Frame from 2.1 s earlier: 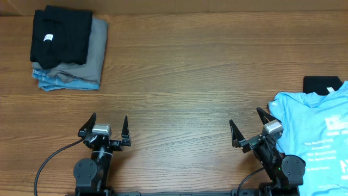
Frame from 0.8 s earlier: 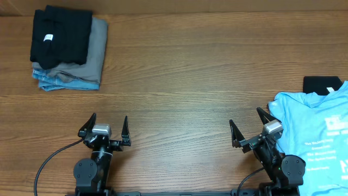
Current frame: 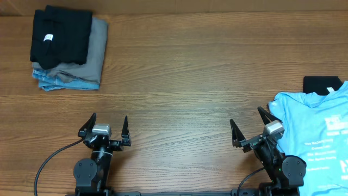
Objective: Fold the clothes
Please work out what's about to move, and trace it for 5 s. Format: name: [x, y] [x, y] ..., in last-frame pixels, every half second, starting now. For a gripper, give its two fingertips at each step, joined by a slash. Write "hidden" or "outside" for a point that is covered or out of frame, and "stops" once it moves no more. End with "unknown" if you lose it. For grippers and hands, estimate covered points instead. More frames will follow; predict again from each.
light blue printed T-shirt: [318, 144] [318, 144] [318, 144] [318, 144] [318, 144] [318, 144] [318, 144] [317, 141] [313, 123] [291, 113] [233, 124]
robot's left gripper: [96, 114]/[126, 117] [98, 115]/[126, 116] [98, 115]/[125, 115] [85, 105]/[116, 102] [90, 89]/[121, 85] [99, 89]/[127, 86] [99, 89]/[128, 86] [98, 89]/[127, 86] [98, 89]/[127, 86] [96, 84]/[126, 81] [83, 71]/[116, 69]
robot's right gripper: [231, 121]/[257, 108] [225, 127]/[249, 111] [228, 123]/[251, 111] [235, 96]/[259, 92] [227, 77]/[250, 81] [268, 91]/[281, 105] [272, 97]/[282, 107] [276, 106]/[276, 106] [311, 59]/[311, 59] [241, 17]/[241, 17] [163, 44]/[182, 42]

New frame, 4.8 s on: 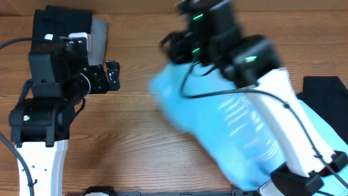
light blue printed T-shirt: [234, 124] [231, 124] [231, 124] [217, 122] [203, 120] [200, 120] [200, 120] [196, 117] [187, 110] [180, 102] [181, 93]
robot's left gripper: [84, 68]/[117, 65] [111, 72]/[141, 76] [152, 84]/[170, 91] [163, 93]/[164, 94] [117, 86]/[117, 86] [113, 70]/[126, 72] [161, 48]/[164, 50] [147, 51]/[147, 51] [110, 14]/[121, 14] [100, 10]/[118, 12] [102, 15]/[127, 18]
robot's right gripper: [158, 50]/[171, 48] [216, 23]/[238, 25] [232, 38]/[254, 41] [232, 40]/[255, 43] [238, 44]/[261, 48] [239, 42]/[264, 47] [241, 43]/[265, 49] [242, 55]/[267, 61] [277, 88]/[294, 100] [267, 78]/[267, 78] [287, 52]/[299, 71]

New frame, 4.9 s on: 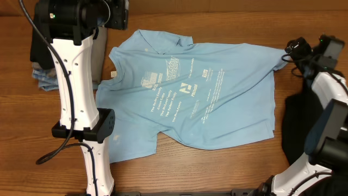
light blue printed T-shirt: [181, 93] [181, 93] [181, 93] [181, 94] [182, 95] [183, 95] [186, 100] [187, 105] [186, 106] stops
robot's left gripper: [104, 11]/[126, 14] [84, 23]/[117, 26] [72, 52]/[106, 53] [63, 54]/[98, 52] [66, 58]/[101, 56] [92, 123]/[118, 116] [107, 136]/[107, 136] [90, 133]/[102, 129] [111, 81]/[120, 81] [120, 67]/[134, 70] [129, 63]/[137, 64]
robot's right gripper: [289, 44]/[300, 59] [260, 122]/[271, 136] [264, 129]/[275, 142] [265, 147]/[265, 147] [272, 154]/[272, 154] [272, 156]/[273, 156] [274, 167]/[274, 167] [273, 133]/[279, 144] [272, 106]/[272, 107] [277, 116]/[277, 117] [280, 80]/[284, 88]

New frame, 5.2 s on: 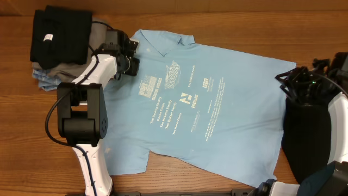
light blue printed T-shirt: [189, 106] [189, 106] [189, 106] [189, 106] [189, 106] [189, 106] [189, 106] [189, 106] [194, 100] [194, 100] [188, 100]
robot's left gripper: [131, 66]/[136, 67] [118, 60]/[128, 61] [105, 43]/[122, 44] [80, 43]/[108, 45] [87, 44]/[113, 46] [88, 45]/[114, 46] [94, 44]/[120, 46] [94, 44]/[120, 46] [97, 44]/[124, 47] [116, 42]/[124, 43] [126, 78]/[126, 78]
robot's right gripper: [274, 79]/[279, 87] [259, 84]/[267, 91] [279, 95]/[286, 106] [284, 105]/[293, 119] [291, 76]/[295, 81] [281, 64]/[290, 74] [293, 66]/[301, 73] [293, 59]/[293, 59] [296, 32]/[309, 47] [296, 27]/[307, 42] [280, 34]/[293, 50]

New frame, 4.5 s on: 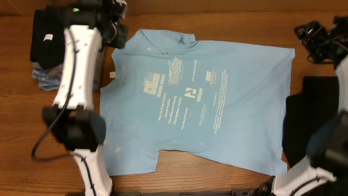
light blue printed T-shirt: [194, 100] [188, 100] [182, 100] [180, 100] [180, 100] [180, 100] [180, 100] [180, 100] [182, 97] stops
robot's left gripper: [116, 42]/[124, 43] [126, 78]/[126, 78] [104, 80]/[104, 80] [118, 69]/[126, 69] [103, 51]/[117, 52] [103, 54]/[117, 55] [102, 53]/[118, 54] [102, 52]/[118, 53] [99, 55]/[116, 56] [81, 61]/[101, 61] [76, 121]/[99, 114]
robot's right gripper: [296, 27]/[307, 42] [280, 34]/[293, 50] [277, 40]/[291, 55] [274, 71]/[285, 82] [268, 89]/[276, 95] [274, 85]/[275, 86] [268, 87]/[272, 90] [269, 86]/[269, 86] [274, 76]/[284, 83] [286, 51]/[302, 63] [281, 63]/[297, 79]

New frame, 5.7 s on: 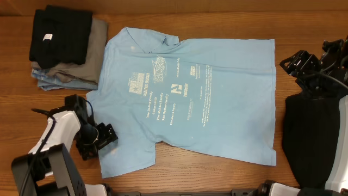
robot's left gripper: [98, 156]/[117, 143] [109, 150]/[109, 150] [105, 128]/[105, 128] [104, 124]/[104, 124] [103, 123]/[104, 123] [103, 123]/[104, 123] [103, 124]/[104, 123] [103, 124]/[104, 123] [104, 125]/[104, 125] [102, 122]/[103, 122] [102, 121]/[103, 121]
robot's right gripper: [280, 65]/[296, 80] [281, 68]/[297, 84] [273, 101]/[288, 119] [260, 143]/[267, 155] [255, 156]/[261, 168] [255, 156]/[260, 166] [253, 155]/[259, 169] [251, 158]/[252, 160] [269, 150]/[271, 154] [262, 157]/[268, 166] [259, 165]/[262, 172]

